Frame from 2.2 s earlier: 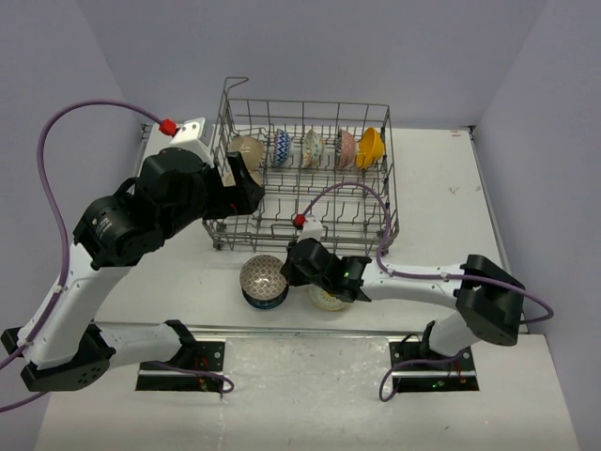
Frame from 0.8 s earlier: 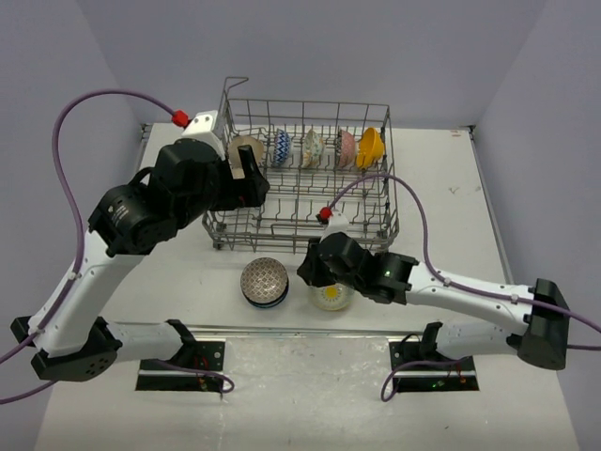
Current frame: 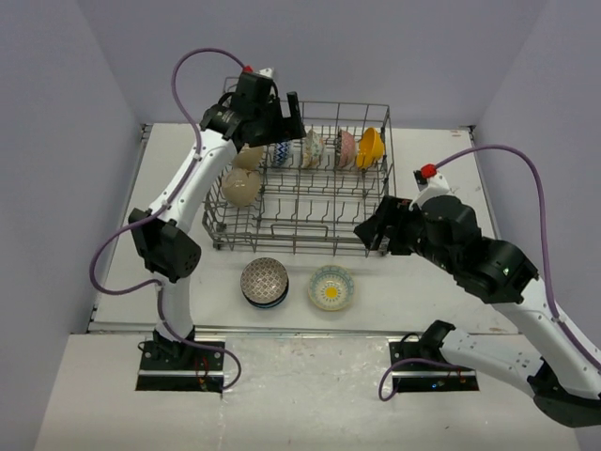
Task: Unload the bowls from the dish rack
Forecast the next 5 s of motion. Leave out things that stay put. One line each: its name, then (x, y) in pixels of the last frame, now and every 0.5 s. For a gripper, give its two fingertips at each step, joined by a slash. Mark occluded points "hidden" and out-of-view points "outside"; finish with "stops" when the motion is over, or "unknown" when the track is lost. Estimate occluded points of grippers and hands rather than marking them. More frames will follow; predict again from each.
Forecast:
blue zigzag bowl with red interior: (282, 148) (282, 148) (282, 148) (282, 148) (283, 148) (283, 148) (285, 146) (281, 132) (278, 118) (336, 134) (347, 256)
robot's left gripper: (273, 141)/(305, 135) (269, 132)/(296, 126) (270, 133)/(291, 126) (280, 139)/(295, 132) (288, 139)/(294, 136) (293, 140)/(293, 140) (293, 137)/(293, 137) (287, 124)/(287, 124) (281, 109)/(281, 109) (339, 130)/(339, 130) (373, 273)/(373, 273)
robot's right gripper: (357, 228)/(384, 230) (361, 250)/(391, 248) (359, 249)/(388, 252) (357, 249)/(387, 253) (356, 248)/(387, 251) (355, 248)/(387, 250) (357, 247)/(388, 249) (355, 245)/(386, 247) (350, 241)/(383, 242) (387, 197)/(423, 209) (451, 180)/(495, 197)

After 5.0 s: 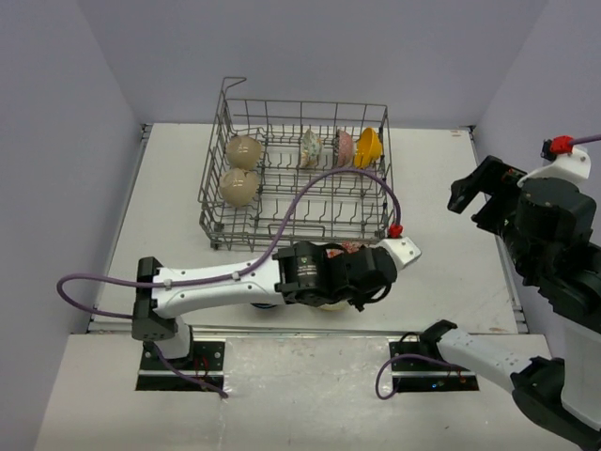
blue zigzag bowl with red interior: (347, 264) (339, 276) (336, 280) (334, 284) stops
robot's left gripper: (368, 285)/(368, 285) (351, 295)/(351, 295) (349, 301)/(349, 301) (341, 291)/(347, 301) (338, 283)/(355, 307) (313, 134)/(346, 135) (295, 130)/(318, 123) (304, 138)/(322, 131) (315, 141)/(318, 139) (316, 140)/(316, 140) (314, 136)/(314, 136)
robot's right gripper: (457, 182)/(501, 199) (475, 193)/(520, 211) (472, 197)/(516, 215) (468, 195)/(512, 212) (463, 189)/(507, 204) (439, 189)/(482, 202) (410, 210)/(448, 221) stops

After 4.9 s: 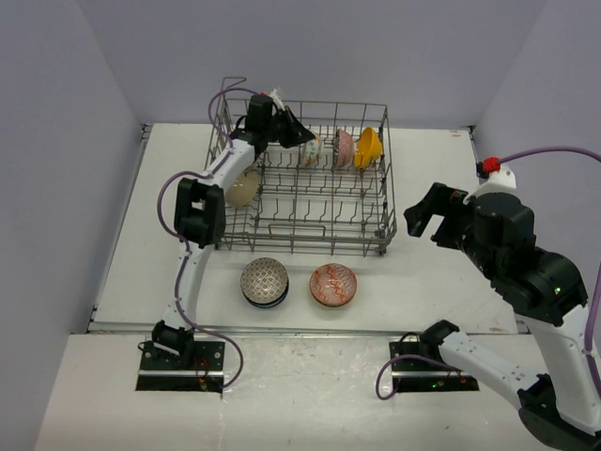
white floral bowl: (312, 148) (315, 127) (312, 101) (352, 185) (339, 287) (334, 289) stops
robot's left gripper: (314, 138)/(314, 138) (314, 116)/(314, 116) (317, 95)/(317, 95) (366, 205)/(366, 205) (354, 303)/(354, 303) (345, 306)/(345, 306) (348, 297)/(348, 297) (348, 293)/(348, 293) (340, 284)/(350, 301) (366, 239)/(394, 269) (319, 131)/(350, 130)
robot's right gripper: (407, 210)/(446, 218) (410, 209)/(448, 217) (413, 202)/(452, 211) (442, 183)/(484, 198) (454, 186)/(496, 202) (461, 195)/(500, 212) (460, 197)/(499, 215) (457, 196)/(497, 214) (455, 197)/(494, 213) (447, 192)/(487, 208) (427, 190)/(466, 202)

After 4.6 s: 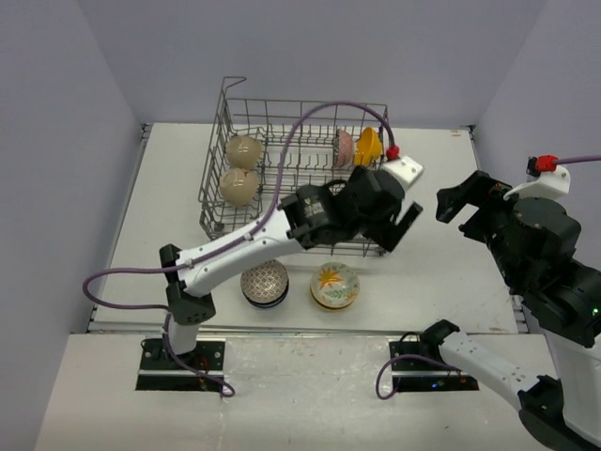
pink bowl with black leaf interior: (344, 148) (344, 148) (344, 148) (344, 148) (344, 148) (344, 148) (344, 148) (344, 144) (345, 122) (336, 104) (344, 173)
robot's left gripper: (362, 205)/(396, 230) (325, 125)/(353, 121) (328, 142)/(349, 132) (335, 145)/(350, 135) (340, 137)/(345, 133) (344, 139)/(345, 138) (345, 139)/(345, 139) (344, 137)/(344, 137) (343, 114)/(343, 114) (339, 96)/(339, 96) (373, 183)/(373, 183)
robot's right gripper: (441, 190)/(482, 204) (418, 198)/(457, 209) (418, 212)/(453, 223) (411, 213)/(446, 223) (408, 214)/(444, 224) (406, 215)/(442, 224) (406, 215)/(442, 224) (407, 215)/(442, 225) (409, 217)/(444, 226) (412, 214)/(448, 223) (412, 195)/(452, 205)

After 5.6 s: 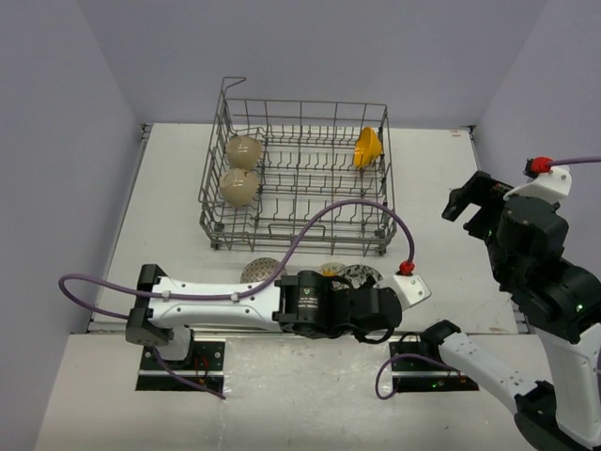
pink bowl with black leaf interior: (358, 288) (342, 283) (338, 275) (336, 280) stops
robot's left gripper: (372, 312)/(372, 312) (353, 310)/(353, 310) (354, 289)/(354, 289) (346, 298)/(346, 298) (341, 290)/(350, 307) (355, 257)/(380, 291) (311, 191)/(352, 209) (301, 201)/(339, 216) (291, 210)/(327, 225) (296, 216)/(330, 230) (297, 220)/(331, 235)
robot's right gripper: (454, 190)/(497, 206) (456, 200)/(497, 216) (455, 197)/(498, 212) (456, 195)/(500, 210) (442, 190)/(485, 203) (409, 166)/(449, 176) (381, 133)/(417, 134) (366, 135)/(395, 129) (356, 138)/(377, 131) (366, 145)/(379, 140) (373, 139)/(376, 137)

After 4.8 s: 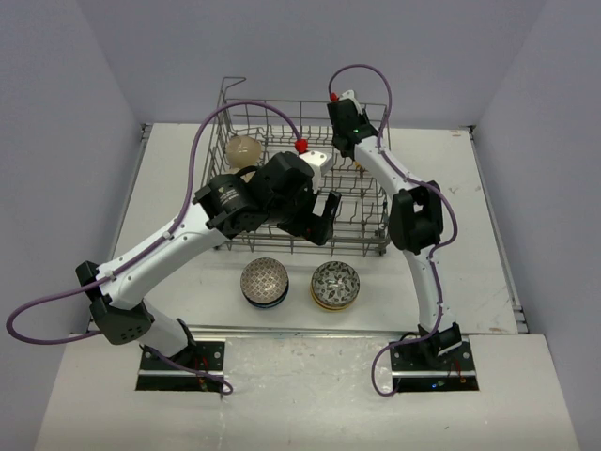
yellow bowl: (367, 148) (367, 148) (369, 146) (369, 144) (374, 131) (396, 112) (427, 149) (435, 208) (432, 207) (432, 210) (432, 213)
robot's left gripper: (297, 219)/(331, 234) (296, 220)/(329, 235) (296, 220)/(330, 235) (295, 219)/(328, 234) (294, 218)/(328, 234) (290, 214)/(324, 229) (276, 168)/(316, 175) (276, 165)/(315, 172) (270, 164)/(309, 172) (269, 166)/(308, 174) (266, 174)/(304, 181)
robot's right gripper: (369, 140)/(375, 137) (375, 136)/(377, 136) (375, 133)/(377, 132) (374, 128)/(375, 127) (377, 123)/(378, 123) (394, 89)/(395, 88) (478, 163)/(479, 164) (450, 212)/(451, 213) (450, 212)/(451, 213) (450, 218)/(451, 219) (445, 216)/(453, 226)

